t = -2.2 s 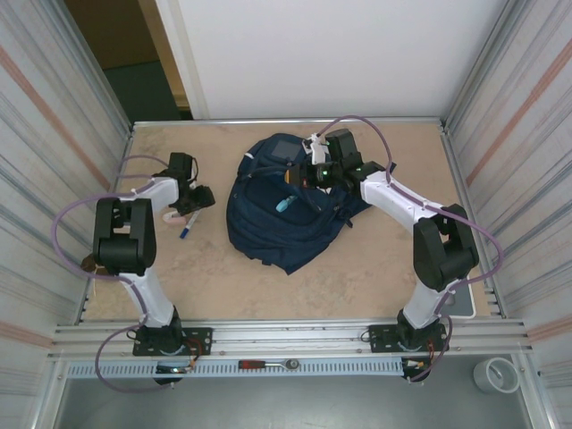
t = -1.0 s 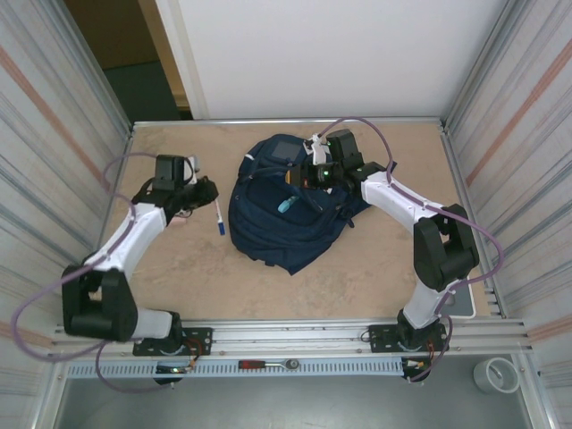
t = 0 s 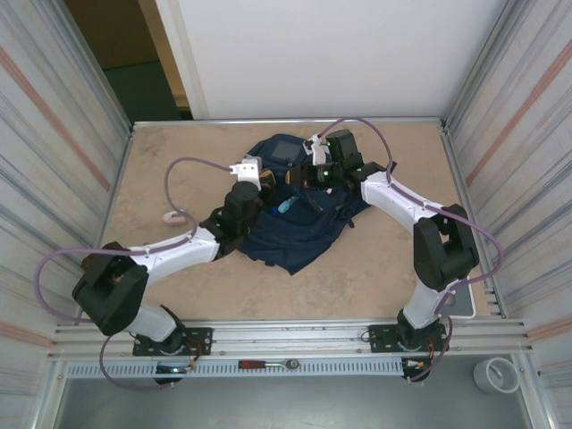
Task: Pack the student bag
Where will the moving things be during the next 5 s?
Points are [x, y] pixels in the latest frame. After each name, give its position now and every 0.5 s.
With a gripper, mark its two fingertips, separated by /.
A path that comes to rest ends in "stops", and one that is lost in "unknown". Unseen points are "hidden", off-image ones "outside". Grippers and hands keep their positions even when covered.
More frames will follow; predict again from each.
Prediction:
small pink stapler: [174, 217] [174, 217] [174, 217] [174, 217] [174, 217] hidden hidden hidden hidden [181, 214] [203, 207]
robot's left gripper: [265, 173]/[268, 173] [253, 186]/[266, 187] [256, 201]/[270, 203] [266, 204]/[272, 204] [276, 193]/[284, 194] [231, 199]/[254, 202] [157, 226]/[182, 214] [164, 222]/[187, 207] [171, 221]/[193, 205] [178, 210]/[193, 199] [189, 206]/[197, 201]

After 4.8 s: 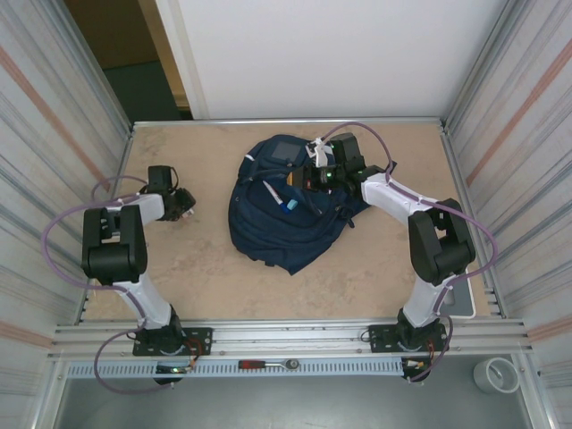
white marker with blue cap: [276, 197] [276, 196] [276, 195] [277, 192] [278, 190] [281, 190] [286, 190] [286, 191] [286, 192] hidden hidden
small pink stapler: [183, 212] [225, 202] [257, 196] [268, 195] [278, 195] [280, 193] hidden hidden [281, 191] hidden hidden
robot's left gripper: [181, 208]/[191, 202] [203, 190]/[211, 186] [259, 201]/[267, 199] [264, 186]/[283, 182] [269, 205]/[276, 204] [279, 202]/[283, 202] [281, 191]/[288, 191] [262, 201]/[275, 199] [229, 197]/[248, 194] [212, 203]/[232, 199] [219, 205]/[241, 202]
robot's right gripper: [289, 180]/[290, 181] [289, 181]/[290, 181] [287, 171]/[287, 172] [286, 169]/[287, 170] [286, 169]/[287, 169] [287, 170]/[287, 171] [287, 170]/[288, 170] [286, 171]/[287, 171] [281, 176]/[283, 177] [272, 191]/[276, 192] [292, 203]/[302, 203]

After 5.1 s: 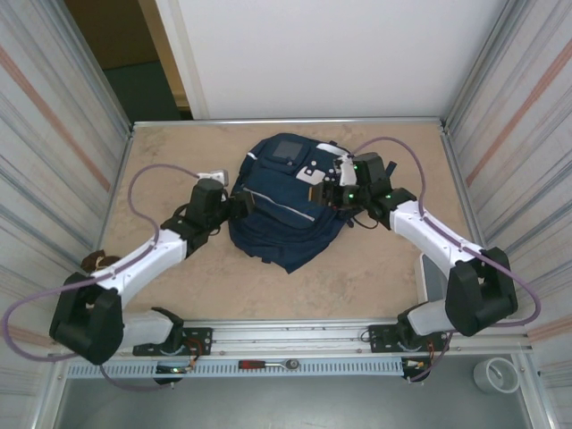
robot's left gripper: [225, 201]/[248, 198] [227, 191]/[250, 188] [232, 204]/[253, 201] [242, 216]/[263, 215] [268, 232]/[289, 235] [298, 243]/[319, 253] [281, 209]/[299, 228] [289, 209]/[292, 233] [292, 217]/[290, 233] [298, 220]/[297, 227] [300, 222]/[300, 223]
robot's right gripper: [310, 196]/[321, 198] [322, 206]/[336, 210] [320, 208]/[335, 212] [327, 200]/[342, 204] [324, 179]/[338, 184] [316, 155]/[329, 160] [337, 181]/[353, 185] [340, 208]/[352, 212] [340, 205]/[350, 209] [337, 187]/[345, 190] [342, 177]/[352, 182]

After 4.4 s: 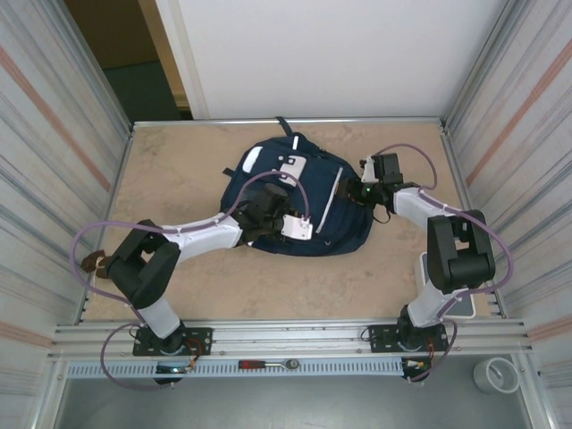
navy blue backpack: [298, 198] [295, 199] [292, 200] [290, 201] [292, 201] [292, 202] [292, 202] [291, 202] [289, 202] stops
robot's left gripper: [296, 219]/[295, 228] [300, 221]/[300, 223] [301, 223]/[301, 224] [299, 226]/[299, 227] [301, 225]/[301, 226] [301, 225]/[302, 226] [301, 225]/[301, 226] [298, 224]/[299, 225] [297, 224]/[298, 225] [304, 225]/[307, 241] [305, 230]/[305, 232]
robot's right gripper: [338, 192]/[346, 195] [337, 177]/[347, 182] [331, 216]/[340, 217] [323, 225]/[333, 224] [320, 228]/[334, 227] [313, 235]/[323, 234] [314, 233]/[318, 233] [323, 230]/[323, 230] [335, 229]/[335, 229] [328, 232]/[328, 232] [320, 238]/[320, 238]

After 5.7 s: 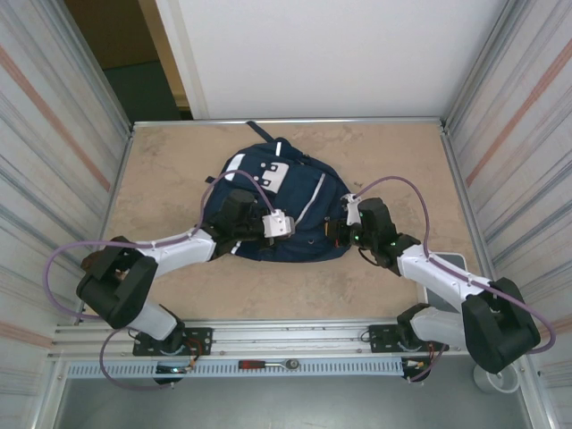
navy blue backpack: [277, 204] [276, 205] [272, 205] [268, 206] [264, 206] stops
robot's left gripper: [291, 228]/[291, 230] [288, 220]/[291, 239] [296, 228]/[298, 248] [290, 232]/[291, 235] [273, 229]/[275, 234] [280, 224]/[286, 243] [286, 232]/[289, 243] [283, 234]/[284, 236] [284, 234]/[284, 235] [284, 234]/[284, 236] [278, 234]/[279, 236]
robot's right gripper: [329, 226]/[329, 226] [322, 229]/[322, 229] [308, 232]/[308, 232] [310, 231]/[310, 231] [314, 219]/[314, 219] [309, 223]/[309, 223] [310, 224]/[310, 224] [305, 226]/[305, 226] [302, 229]/[304, 229] [301, 230]/[303, 229] [313, 224]/[314, 224]

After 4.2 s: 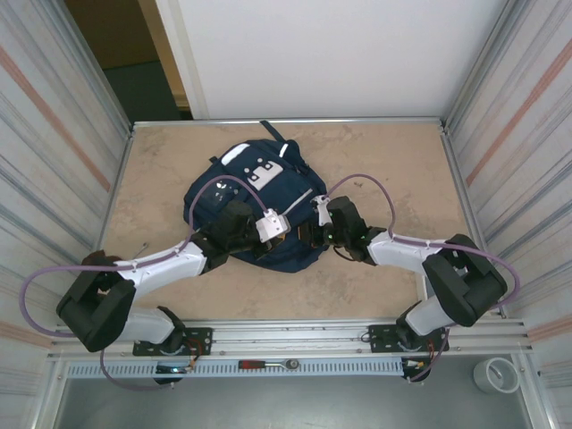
navy blue backpack: [261, 206] [261, 207] [262, 208] [261, 209] [260, 212] [259, 214] [257, 216] [255, 218] [259, 223] [260, 223] [263, 226]
robot's left gripper: [284, 234]/[284, 235] [282, 234]/[283, 235] [277, 235]/[278, 237] [279, 233]/[286, 254] [279, 233]/[282, 239] [273, 235]/[274, 237] [276, 228]/[281, 244] [285, 234]/[286, 236] stops
robot's right gripper: [300, 231]/[303, 230] [307, 226]/[308, 226] [311, 225]/[312, 225] [301, 227]/[302, 227] [295, 236]/[296, 236] [312, 226]/[312, 226] [303, 229]/[303, 229] [301, 233]/[302, 232] [307, 225]/[307, 225] [306, 222]/[307, 222] [304, 212]/[306, 212]

